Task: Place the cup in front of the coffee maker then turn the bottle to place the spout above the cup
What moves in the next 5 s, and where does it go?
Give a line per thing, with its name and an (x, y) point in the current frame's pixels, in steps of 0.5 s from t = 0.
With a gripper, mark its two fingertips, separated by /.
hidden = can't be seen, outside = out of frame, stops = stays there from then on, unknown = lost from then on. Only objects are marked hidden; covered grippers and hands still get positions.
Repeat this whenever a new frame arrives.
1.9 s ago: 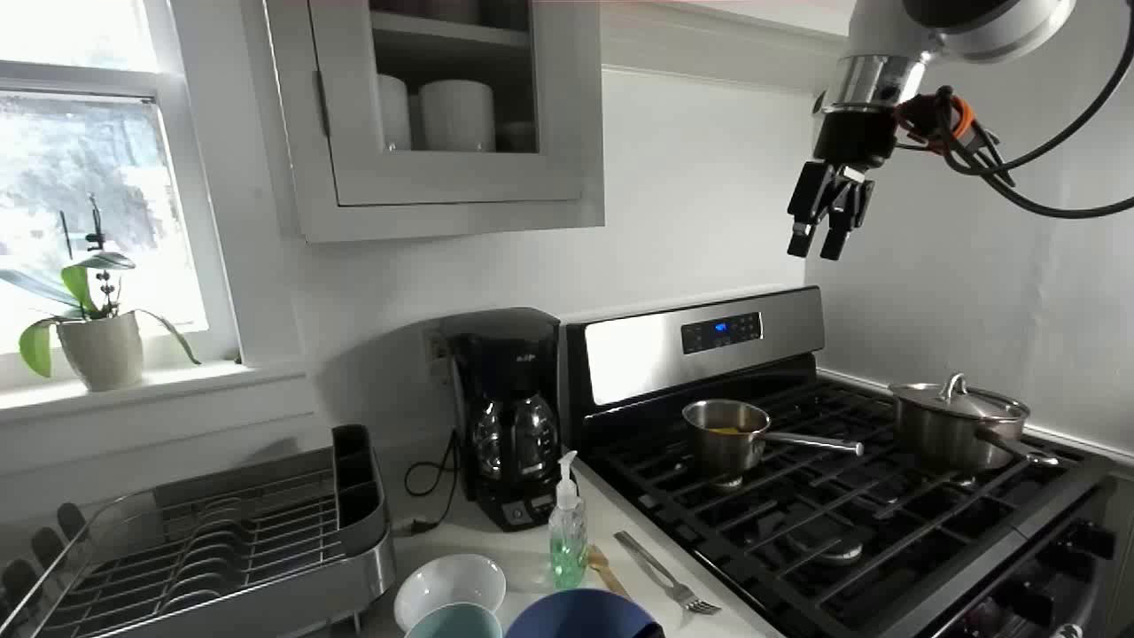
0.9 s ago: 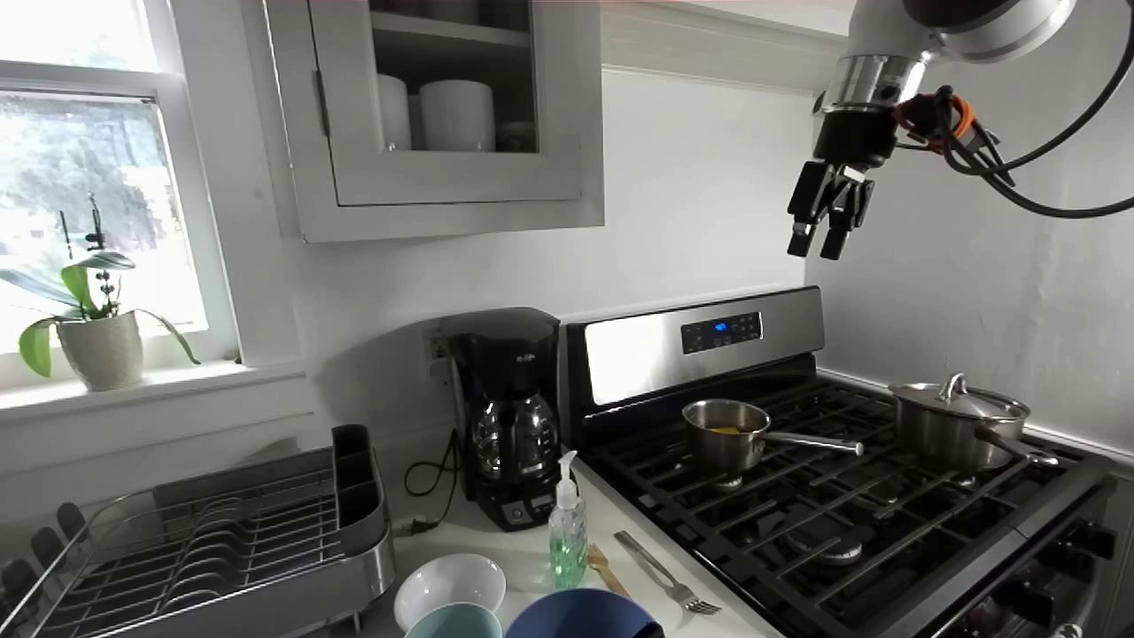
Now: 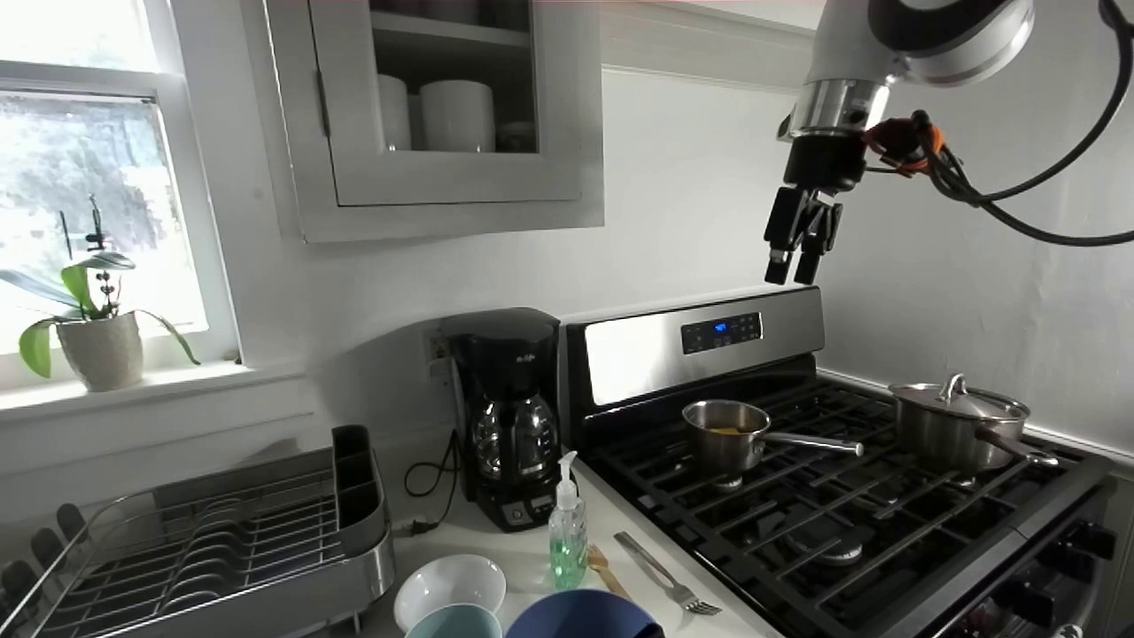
light blue cup: (454, 627) (454, 627) (454, 627) (454, 627) (454, 627) (454, 627) (454, 627) (454, 627) (441, 627) (418, 627) (404, 598)
gripper: (803, 281)/(776, 281) (767, 317)/(743, 324) (749, 367)/(714, 377) (743, 408)/(706, 428) (723, 428)/(689, 454) (648, 497)/(610, 533) (587, 559)/(544, 607) (537, 576)/(481, 620) (503, 606)/(465, 630) (462, 629)/(458, 632) (439, 569)/(435, 570)

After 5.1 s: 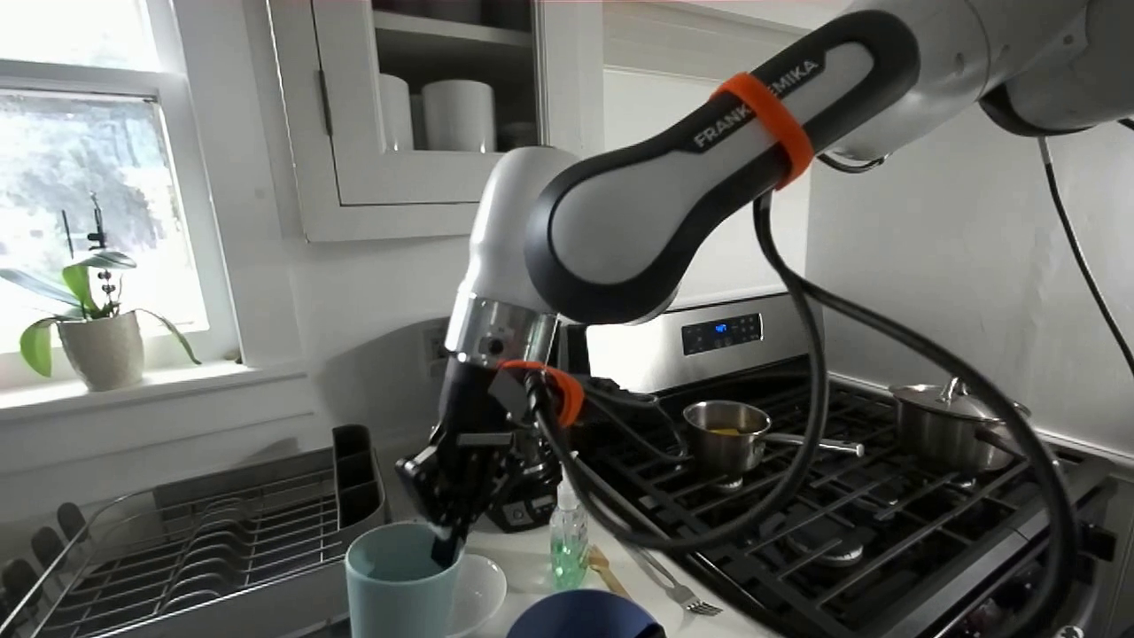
light blue cup: (402, 594) (523, 541) (643, 489) (717, 454) (701, 454) (684, 454) (660, 461) (632, 473) (611, 482) (597, 489) (592, 495)
gripper: (448, 553)/(445, 554) (607, 470)/(604, 470) (725, 440)/(722, 441) (761, 414)/(758, 414) (743, 402)/(740, 402) (715, 422)/(712, 422) (697, 448)/(694, 448) (660, 451)/(658, 451) (633, 461)/(630, 461) (615, 463)/(613, 463) (613, 477)/(610, 476)

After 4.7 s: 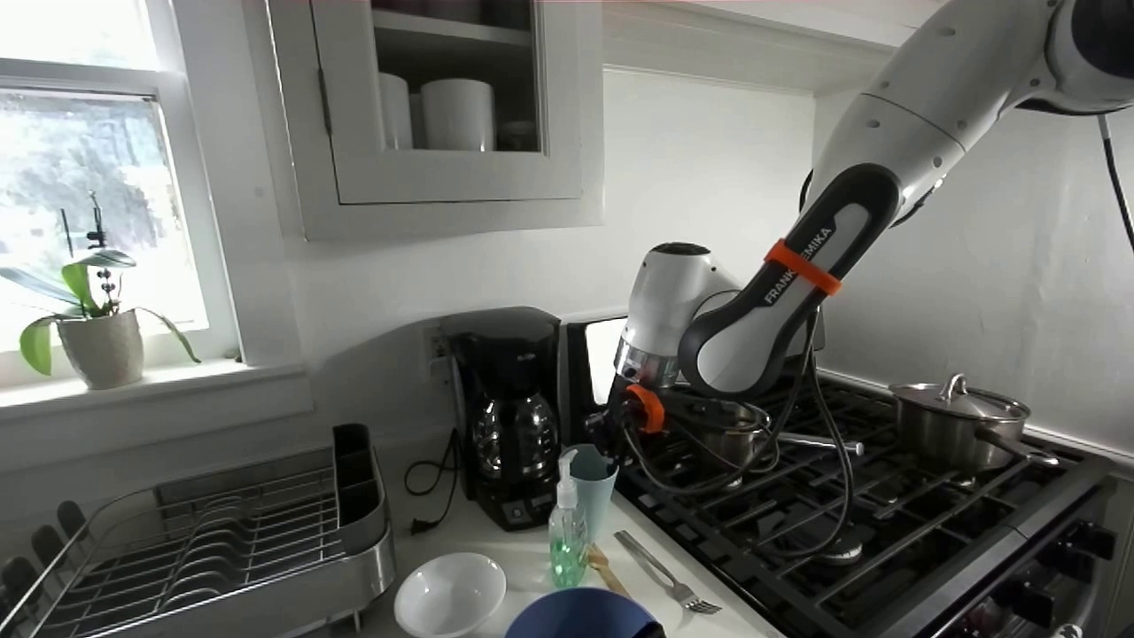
gripper: (613, 473)/(611, 473) (615, 479)/(613, 479) (631, 480)/(628, 479) (632, 481)/(629, 481) (629, 482)/(627, 482) (627, 480)/(624, 480) (625, 483)/(623, 483) (623, 482)/(621, 481) (628, 480)/(612, 480) (644, 466)/(598, 464) (659, 431)/(598, 427)

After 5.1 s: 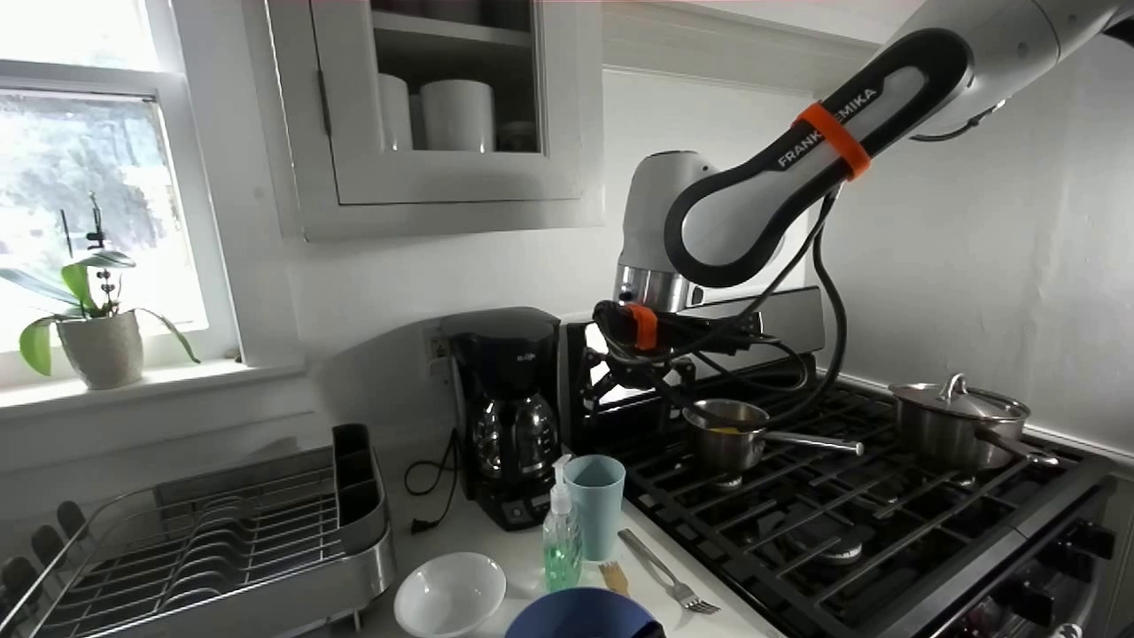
gripper: (659, 431)/(596, 424) (658, 435)/(594, 427) (612, 457)/(549, 441) (583, 475)/(523, 454) (581, 497)/(524, 476) (573, 506)/(540, 495) (571, 501)/(552, 495) (575, 501)/(554, 499) (567, 498)/(546, 499) stops

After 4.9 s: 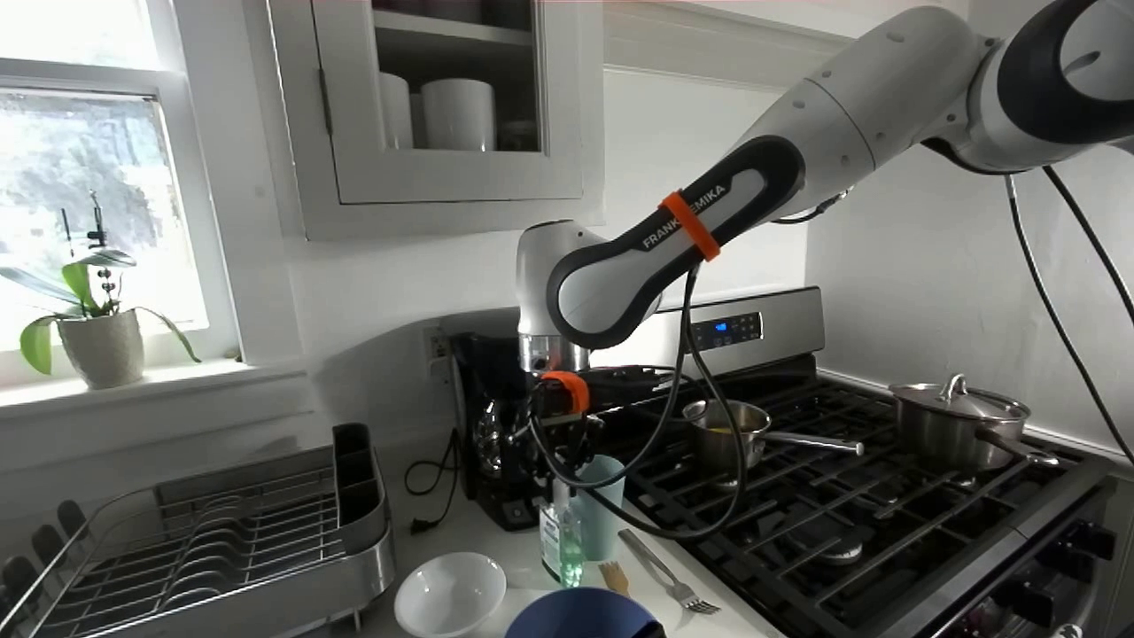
green soap pump bottle: (562, 532) (562, 532) (562, 532) (558, 532) (560, 530) (559, 527) (540, 525) (537, 527) (545, 531) stops
gripper: (569, 492)/(550, 497) (573, 475)/(528, 488) (568, 458)/(516, 471) (554, 466)/(533, 471) (552, 465)/(540, 467) (552, 461)/(540, 462) (536, 457)/(524, 457) (537, 463)/(524, 463) (549, 465)/(537, 463) stops

